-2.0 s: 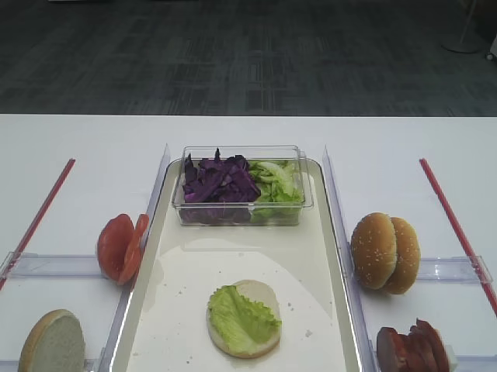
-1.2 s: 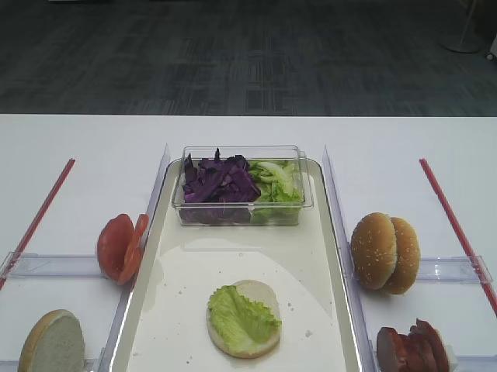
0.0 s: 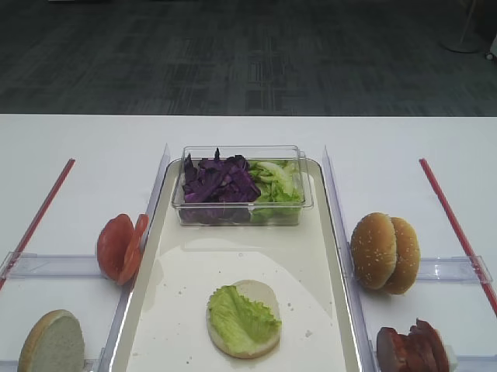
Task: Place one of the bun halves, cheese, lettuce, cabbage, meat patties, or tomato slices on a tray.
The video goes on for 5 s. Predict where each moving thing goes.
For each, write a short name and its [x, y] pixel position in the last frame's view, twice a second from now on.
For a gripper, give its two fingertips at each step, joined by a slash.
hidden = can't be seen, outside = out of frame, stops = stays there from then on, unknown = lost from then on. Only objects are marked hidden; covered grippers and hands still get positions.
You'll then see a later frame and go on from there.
robot's left gripper: outside outside outside outside/[5, 175] outside/[32, 179] [68, 175]/[104, 178] [129, 225]/[163, 231] [132, 239]/[165, 247] [132, 244]/[159, 252] [134, 240]/[149, 245] [138, 242]/[140, 243]

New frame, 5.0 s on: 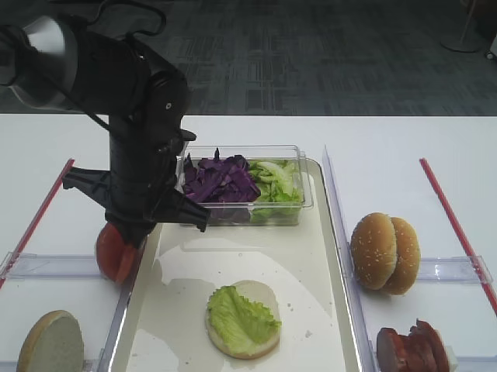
red tomato slice: [129, 251] [127, 247] [131, 237] [135, 224] [138, 225] [168, 249] [198, 274] [233, 290] [252, 300] [255, 308] [254, 304]
robot's left gripper: [138, 242]/[140, 243] [133, 244]/[135, 245] [139, 223]/[141, 224] [144, 206]/[146, 207] [131, 218]/[133, 218] [142, 242]/[144, 242] [199, 262]/[201, 262] [230, 273]/[232, 272] [247, 289]/[249, 288] [250, 294]/[251, 293] [246, 291]/[248, 290]

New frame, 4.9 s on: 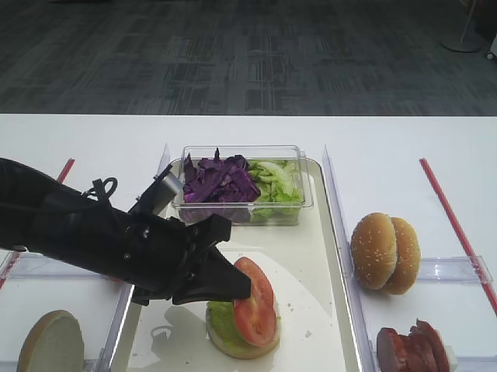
red tomato slice: [254, 301] [255, 315] [255, 314] [249, 316] stops
green lettuce leaf: [241, 319] [241, 320] [240, 320] [235, 321] [234, 321] [232, 322] stops
robot's left gripper: [247, 291]/[248, 290] [247, 305]/[248, 304] [247, 303]/[248, 302] [228, 298]/[251, 281] [227, 298]/[253, 279] [220, 309]/[247, 291] [212, 300]/[239, 283] [195, 298]/[227, 287] [167, 270]/[200, 267] [140, 230]/[173, 231] [100, 215]/[134, 222]

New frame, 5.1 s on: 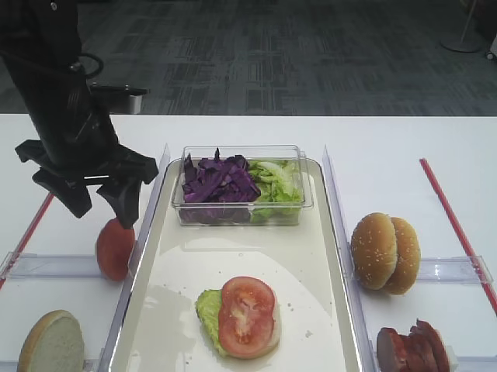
robot's left gripper: [92, 214]/[127, 221] [63, 206]/[98, 212] [20, 199]/[58, 201] outside/[21, 177] outside outside outside outside outside outside outside

